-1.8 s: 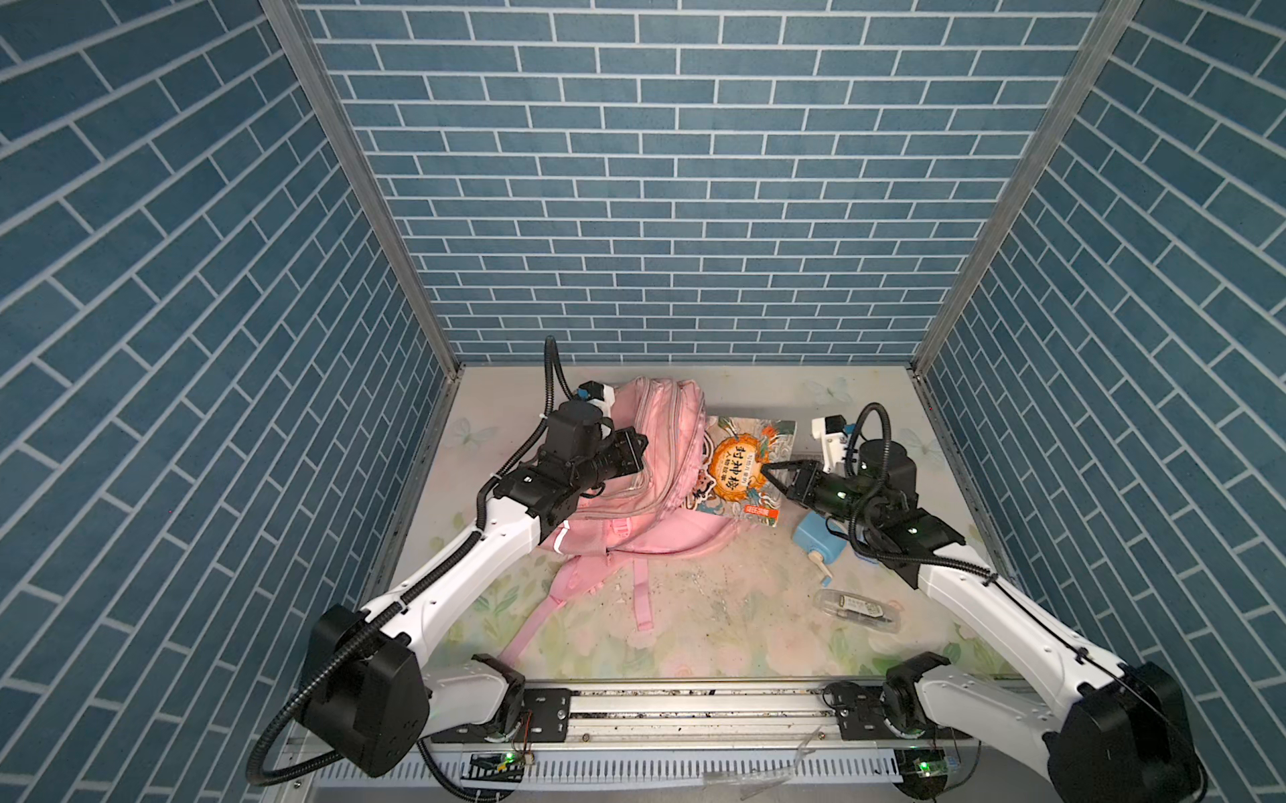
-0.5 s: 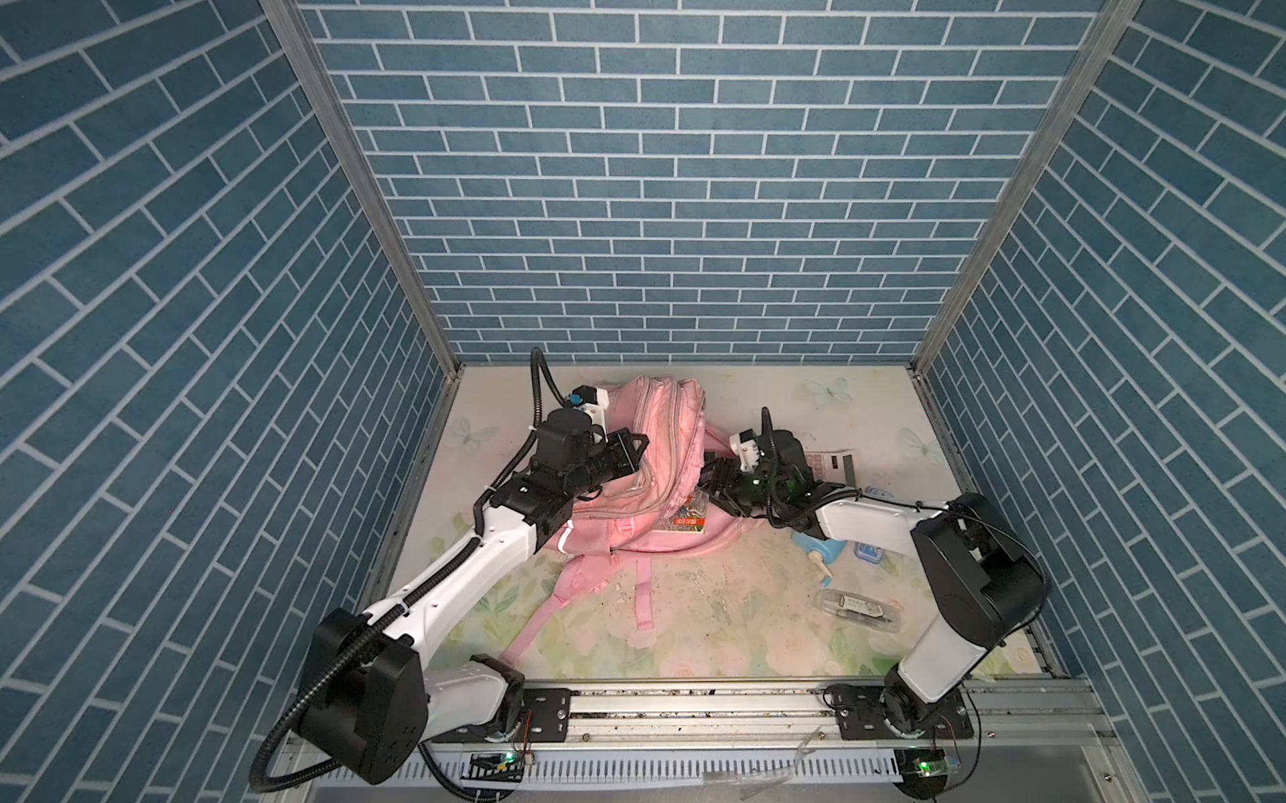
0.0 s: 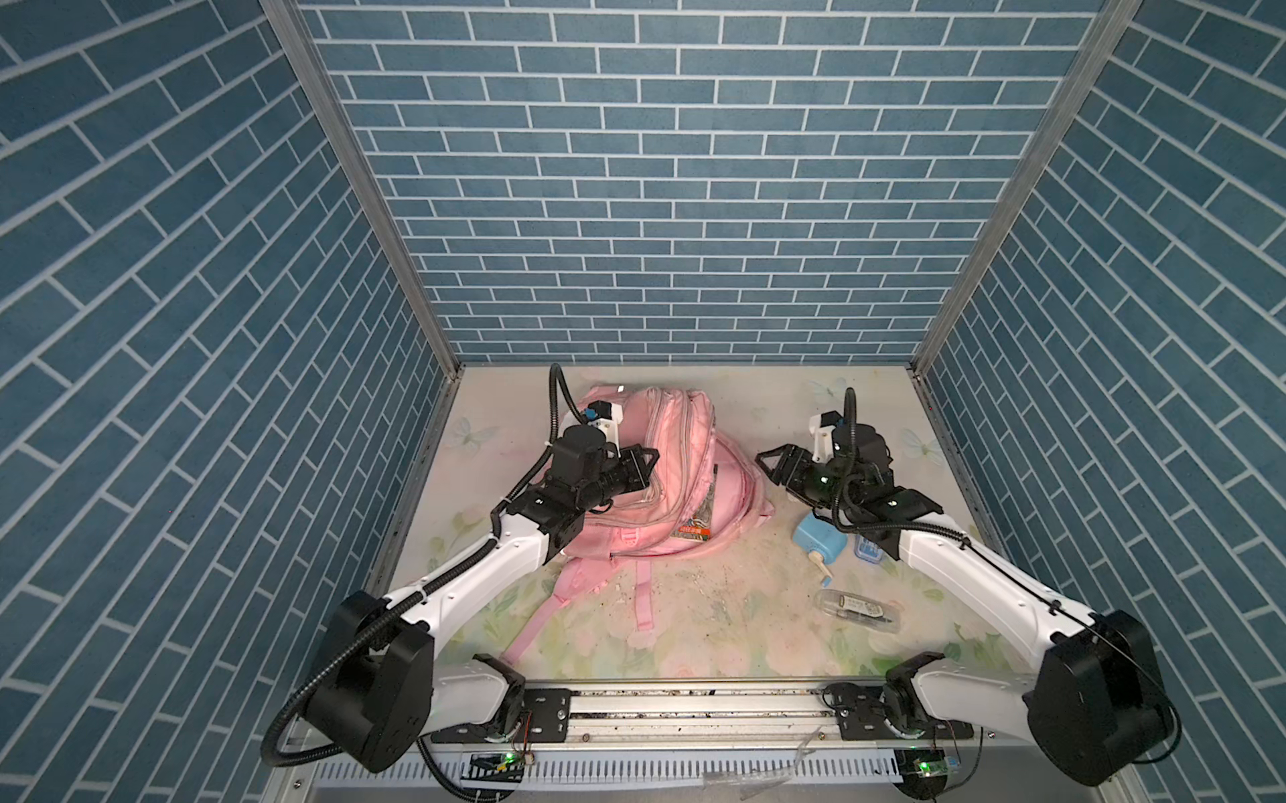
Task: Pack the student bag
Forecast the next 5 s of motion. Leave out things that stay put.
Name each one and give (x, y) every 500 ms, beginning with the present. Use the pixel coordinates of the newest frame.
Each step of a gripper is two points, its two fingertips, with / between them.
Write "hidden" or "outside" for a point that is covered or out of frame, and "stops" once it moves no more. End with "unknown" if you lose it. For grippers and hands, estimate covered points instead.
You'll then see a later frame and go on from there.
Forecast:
pink backpack: (659, 478) (647, 482) (636, 471) (625, 460) (631, 458) (641, 458) (653, 464) stops
robot's left gripper: (656, 454)/(658, 454) (672, 469)/(698, 471) (611, 480)/(640, 505) (593, 522)/(608, 556) (598, 523)/(612, 548) (630, 531)/(631, 532) (672, 527)/(673, 528) (682, 533)/(683, 534) stops
robot's right gripper: (758, 458)/(778, 471) (763, 500)/(783, 511) (724, 521)/(742, 531) (716, 467)/(729, 476) (728, 447)/(740, 453) (748, 494)/(756, 492) (724, 541)/(732, 528) (701, 545)/(710, 530) (697, 531)/(704, 519) stops

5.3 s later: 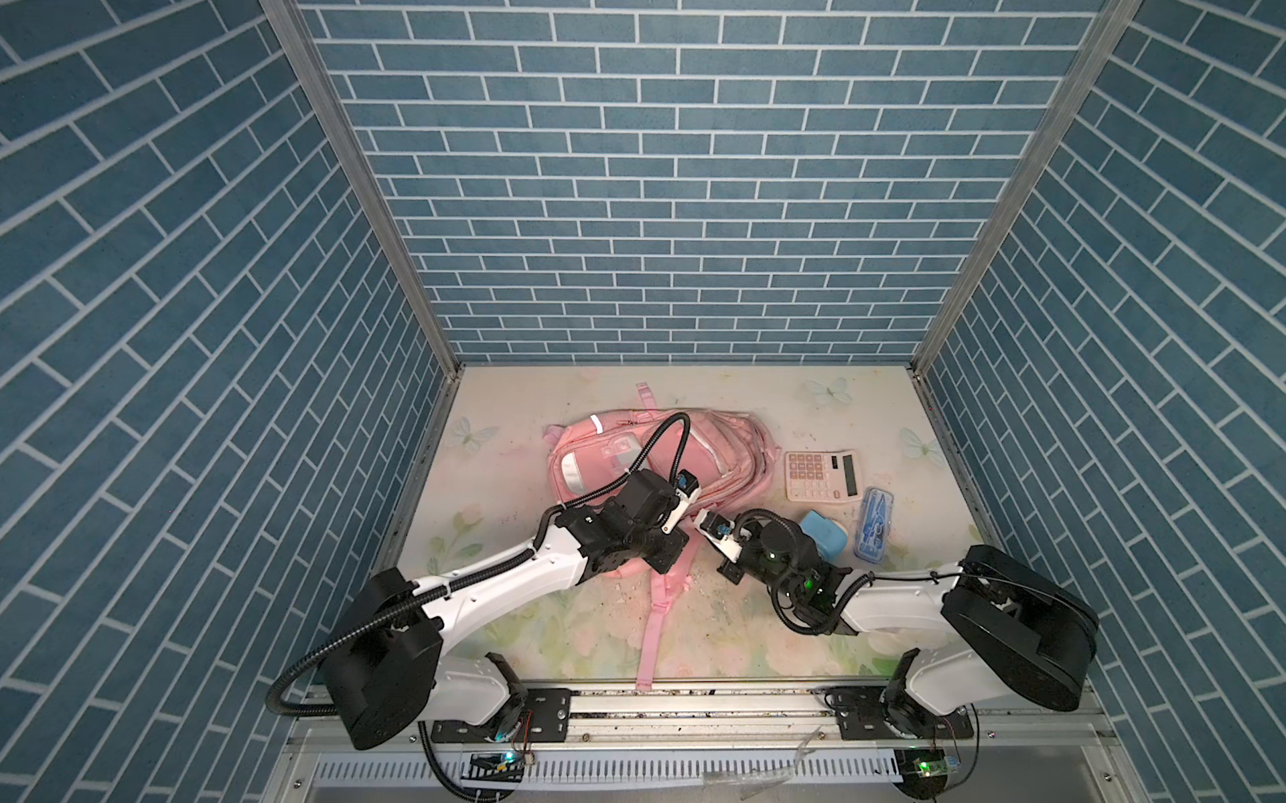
pink backpack: (659, 472) (649, 470) (641, 463) (634, 458) (630, 458) (626, 458) (620, 460) (619, 462) (619, 462) (628, 467) (634, 463)
robot's left gripper: (680, 537)/(681, 538) (657, 534)/(659, 535) (626, 532)/(627, 533) (587, 505)/(604, 515) (596, 537)/(617, 520) (619, 553)/(631, 526) (642, 549)/(651, 523) (654, 532)/(654, 531) (647, 531)/(648, 530) (655, 534)/(656, 533) (642, 532)/(643, 531)
robot's right gripper: (699, 528)/(700, 526) (730, 510)/(731, 509) (743, 504)/(744, 502) (712, 518)/(713, 517) (710, 524)/(711, 522) (701, 529)/(702, 527) (693, 539)/(694, 537) (689, 543)/(690, 542) (712, 517)/(714, 516) (743, 494)/(744, 493) (741, 514)/(742, 513)

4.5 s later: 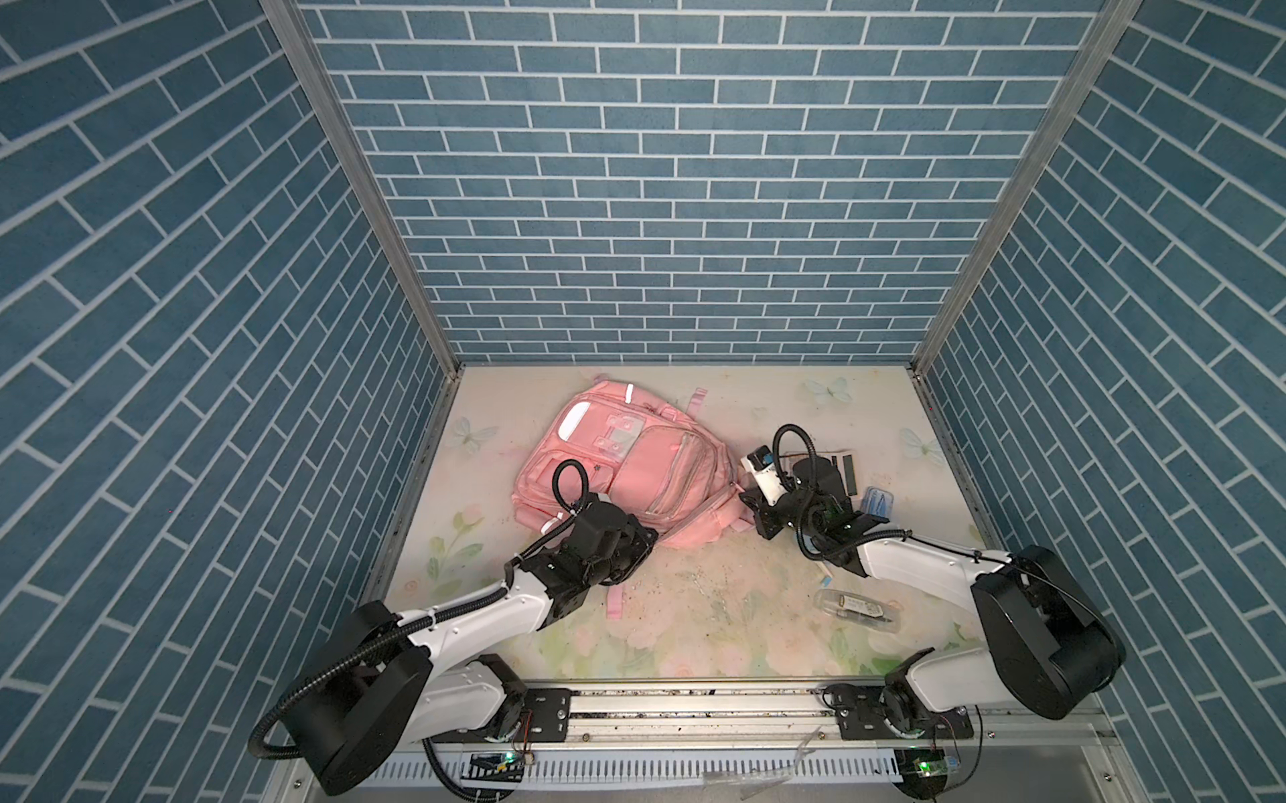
robot's left gripper: (655, 535)/(655, 534) (641, 531)/(642, 530) (611, 515)/(623, 505) (624, 511)/(646, 508) (656, 515)/(674, 533) (668, 526)/(679, 542) (657, 530)/(658, 532) (627, 527)/(628, 528) (599, 509)/(617, 510) (643, 543)/(659, 525) (657, 550)/(666, 526)
robot's right gripper: (742, 495)/(744, 494) (739, 515)/(740, 514) (700, 525)/(701, 524) (698, 529)/(699, 528) (703, 532)/(704, 531) (704, 532)/(705, 530) (736, 508)/(737, 507) (741, 509)/(742, 508) (710, 523)/(711, 522) (706, 526)/(707, 525) (698, 537)/(699, 536)

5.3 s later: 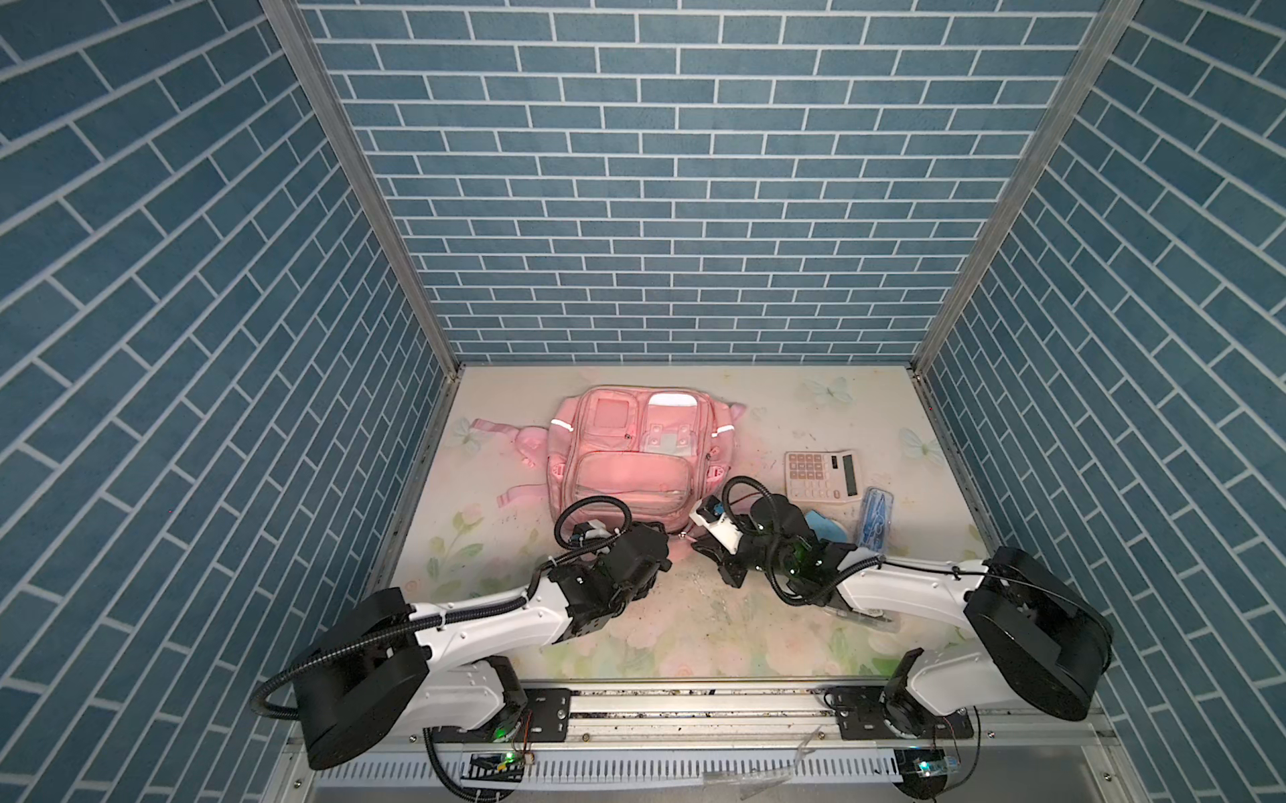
pink backpack: (637, 466) (635, 468) (640, 473) (643, 478) (643, 478) (643, 480) (643, 482) (643, 482) (641, 482) (638, 483) (637, 494)
robot's left gripper: (653, 550)/(661, 526) (645, 555)/(646, 550) (638, 554)/(639, 552) (636, 557)/(636, 555) (636, 557)/(637, 555) (645, 515)/(660, 498) (630, 469)/(666, 482) (642, 500)/(656, 534) (651, 502)/(660, 535) (658, 495)/(658, 497) (649, 481)/(650, 483)
robot's right gripper: (692, 546)/(693, 545) (689, 552)/(690, 551) (710, 537)/(711, 536) (737, 511)/(738, 510) (741, 492)/(742, 491) (744, 487)/(758, 477) (740, 484)/(765, 469) (739, 481)/(764, 465) (735, 478)/(757, 462) (732, 488)/(750, 472) (697, 484)/(714, 467)

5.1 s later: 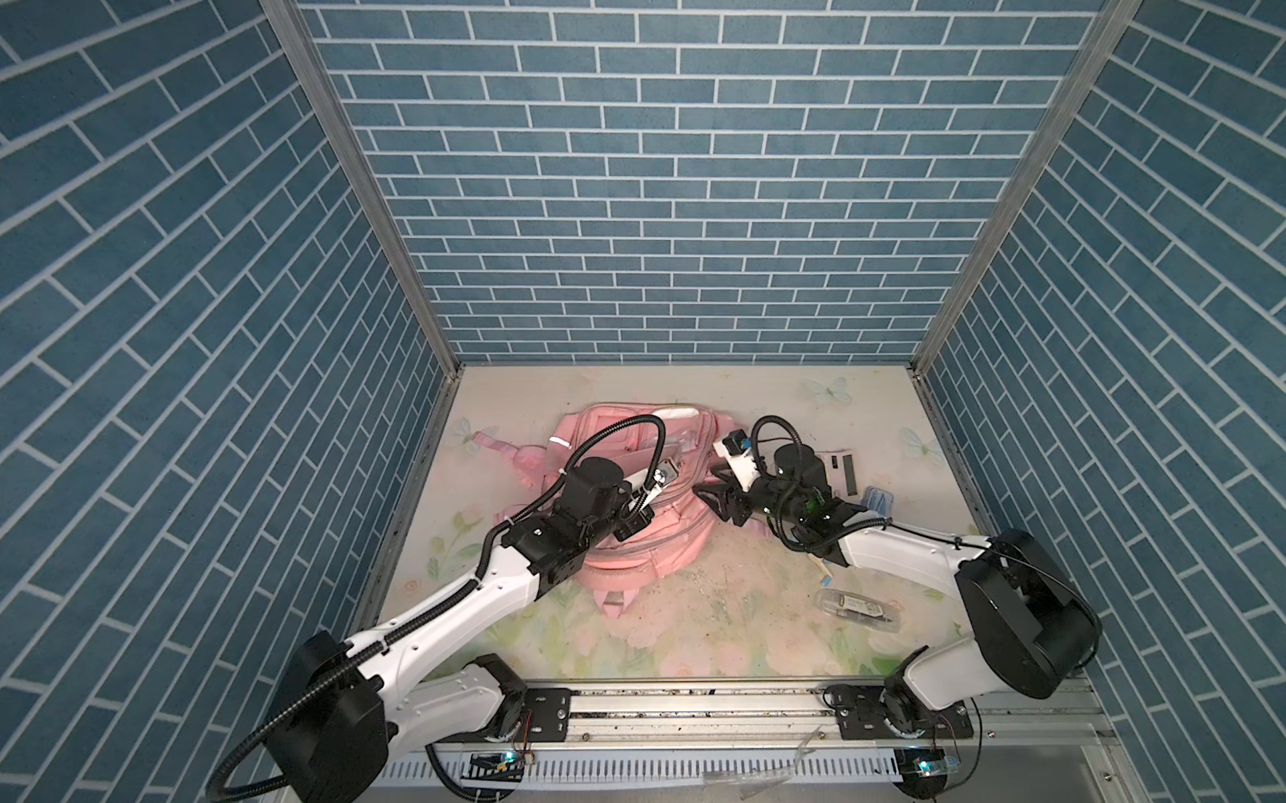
robot's left gripper: (647, 482)/(648, 483) (642, 497)/(643, 499) (639, 507)/(640, 509) stops
robot's right gripper: (694, 489)/(710, 472) (715, 488)/(731, 467) (710, 489)/(718, 468) (708, 493)/(715, 475) (713, 499)/(719, 483) (712, 500)/(717, 486) (718, 502)/(721, 490) (716, 497)/(720, 483) (708, 493)/(710, 480) (706, 499)/(707, 488) (708, 504)/(708, 495)

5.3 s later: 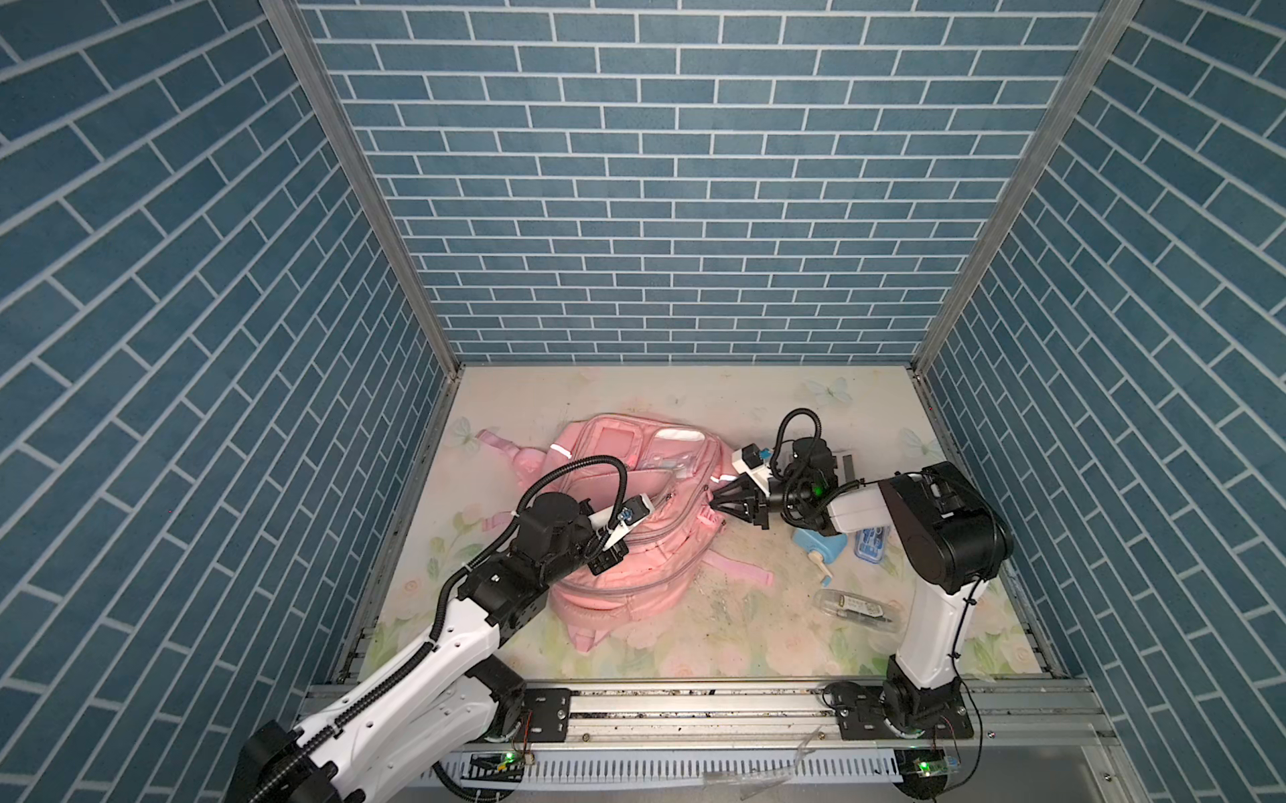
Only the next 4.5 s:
robot's left gripper: (634, 513)/(635, 515) (634, 512)/(635, 514) (634, 512)/(635, 514) (634, 511)/(635, 513) (634, 510)/(636, 512) (632, 508)/(634, 510) (662, 501)/(664, 502) (651, 488)/(653, 489) (651, 497)/(653, 497) (653, 483)/(654, 483)
robot's right gripper: (710, 505)/(710, 498) (707, 499)/(707, 488) (704, 498)/(704, 490) (709, 493)/(709, 491) (704, 489)/(705, 484) (705, 488)/(705, 487) (714, 467)/(715, 465) (711, 485)/(711, 484) (700, 468)/(701, 467) (699, 472)/(700, 470)

